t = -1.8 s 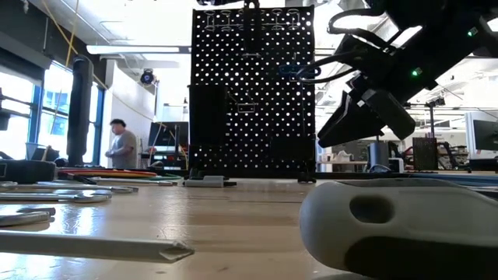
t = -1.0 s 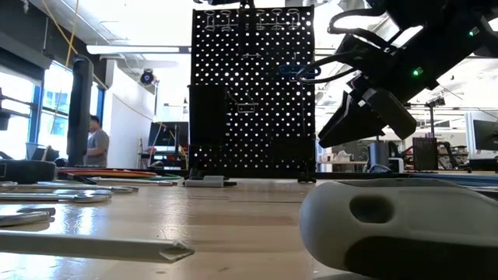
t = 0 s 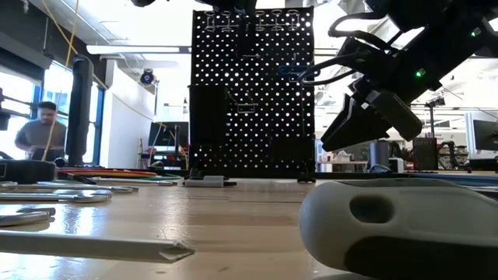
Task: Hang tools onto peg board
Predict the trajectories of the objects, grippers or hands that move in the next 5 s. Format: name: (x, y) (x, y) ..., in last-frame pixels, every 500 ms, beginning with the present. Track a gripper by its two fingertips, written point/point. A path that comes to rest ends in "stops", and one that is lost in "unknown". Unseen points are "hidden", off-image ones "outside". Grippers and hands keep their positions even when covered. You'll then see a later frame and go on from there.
black pliers: (247, 31) (247, 37) (246, 43) (244, 51) (243, 58) (242, 61) stops
robot's left gripper: outside (251, 7)/(252, 8) (249, 18)/(250, 18) (247, 35)/(249, 35) (245, 39)/(248, 40) (237, 37)/(249, 38) (222, 37)/(233, 37) (202, 34)/(211, 33) (186, 59)/(189, 59) (183, 85)/(182, 75) (167, 83)/(161, 70)
robot's right gripper: (323, 148)/(322, 141) (323, 148)/(322, 141) (323, 148)/(322, 142) (323, 148)/(322, 142) (323, 148)/(322, 142) (324, 149)/(323, 143) (323, 148)/(323, 142) (321, 146)/(321, 140) (295, 127)/(291, 127) (227, 157)/(231, 153) (206, 176)/(214, 174)

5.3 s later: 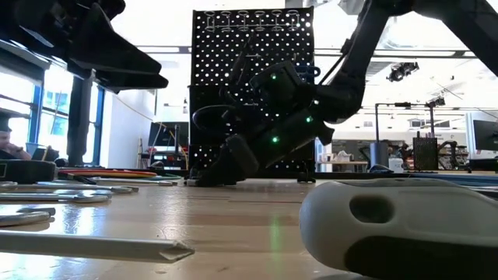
hex key set in gray holder: (209, 182) (206, 182) (227, 181) (239, 182) (239, 182) (239, 182) (238, 182) stops
robot's left gripper: (168, 79)/(161, 66) (170, 75)/(164, 63) (170, 74)/(164, 62) (178, 120)/(176, 121) (216, 147)/(215, 154) (223, 171)/(221, 180) (226, 177)/(224, 183) stops
robot's right gripper: (201, 194)/(208, 191) (200, 199)/(207, 196) (219, 173)/(221, 171) (227, 176)/(228, 176) (234, 151)/(235, 150) (249, 168)/(250, 165) (252, 179)/(251, 176) (246, 186)/(244, 180) (253, 194)/(248, 177) (254, 193)/(250, 177) (249, 196)/(248, 185)

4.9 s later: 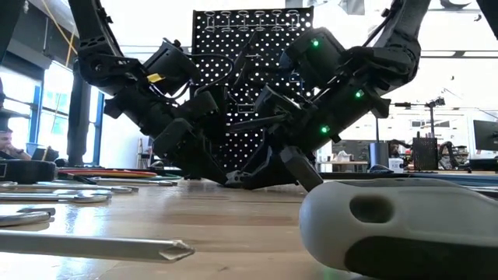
hex key set in gray holder: (237, 180) (239, 173) (238, 170) (240, 169) (258, 137) (279, 107) (284, 115) (283, 138) (284, 145) stops
robot's left gripper: (226, 180)/(223, 182) (227, 178)/(224, 183) (238, 161)/(237, 171) (239, 163)/(239, 166) (258, 136)/(258, 139) (273, 90)/(275, 93) (289, 113)/(290, 116) (289, 118)/(291, 126) (292, 97)/(296, 106) (263, 107)/(261, 116) (229, 132)/(221, 145)
robot's right gripper: (249, 199)/(248, 186) (250, 175)/(250, 171) (247, 169)/(248, 166) (249, 168)/(249, 166) (278, 141)/(279, 137) (345, 110)/(345, 106) (371, 106)/(371, 102) (385, 98)/(384, 94) (391, 99)/(390, 95) (419, 105)/(414, 105) (400, 139)/(391, 138)

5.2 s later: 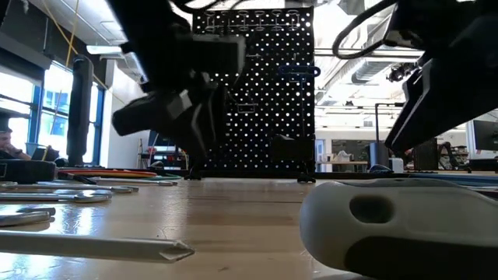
black spirit level: (381, 177) (381, 177) (381, 177) (381, 177) (381, 177) hidden hidden hidden (406, 75) (422, 19) (431, 5)
robot's left gripper: (212, 135)/(204, 151) (217, 129)/(213, 136) (229, 120)/(227, 121) (233, 116)/(231, 116) (236, 110)/(235, 110) (236, 111)/(235, 110) (236, 111)/(235, 111) (253, 84)/(254, 78) (269, 28)/(273, 16) outside outside
robot's right gripper: (394, 149)/(387, 147) (377, 174)/(377, 167) (372, 199)/(375, 189) (374, 189)/(374, 186) (368, 163)/(368, 162) (379, 176)/(377, 164) (382, 205)/(380, 198) (360, 173)/(357, 173) (339, 23)/(328, 44) outside outside

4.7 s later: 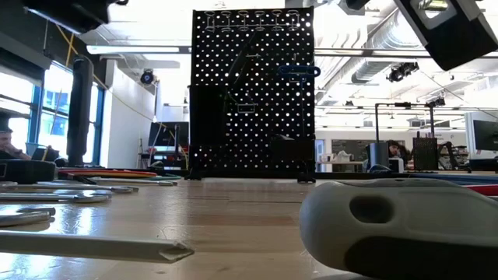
black spirit level: (428, 8) (431, 4) (427, 4) (428, 4) (402, 6) (319, 10) (224, 11) (207, 32) (208, 58) (206, 74) (204, 87)
robot's left gripper: outside outside outside outside outside outside outside outside (208, 15)/(208, 15) (212, 56)/(212, 55) (205, 65)/(206, 61)
robot's right gripper: outside outside outside outside outside outside outside/(309, 17) outside/(310, 26) outside/(311, 30) (342, 11)/(319, 44) (405, 112)/(381, 129)

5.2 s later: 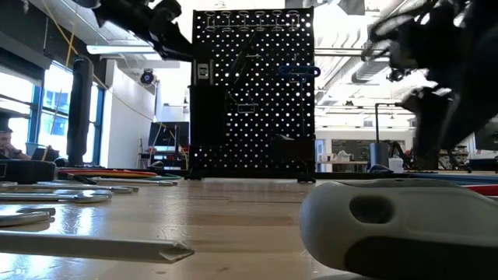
red utility knife: (484, 191) (484, 191) (484, 191) (482, 189) (434, 143) (387, 97) (346, 62) (336, 71) (325, 80) (310, 87) (288, 90)
robot's left gripper: (199, 58)/(199, 53) (184, 35)/(182, 27) (182, 25)/(177, 15) (180, 18)/(176, 12) outside outside (258, 3)/(251, 11) (279, 30)/(277, 51) (282, 43)/(279, 64) (278, 55)/(273, 76) (255, 58)/(248, 81)
robot's right gripper: (441, 149)/(416, 155) outside/(485, 171) outside outside (490, 181)/(476, 181) (397, 100)/(386, 110) (349, 64)/(341, 79) (324, 72)/(322, 85) (322, 76)/(321, 89) (298, 89)/(298, 101) (284, 96)/(285, 106)

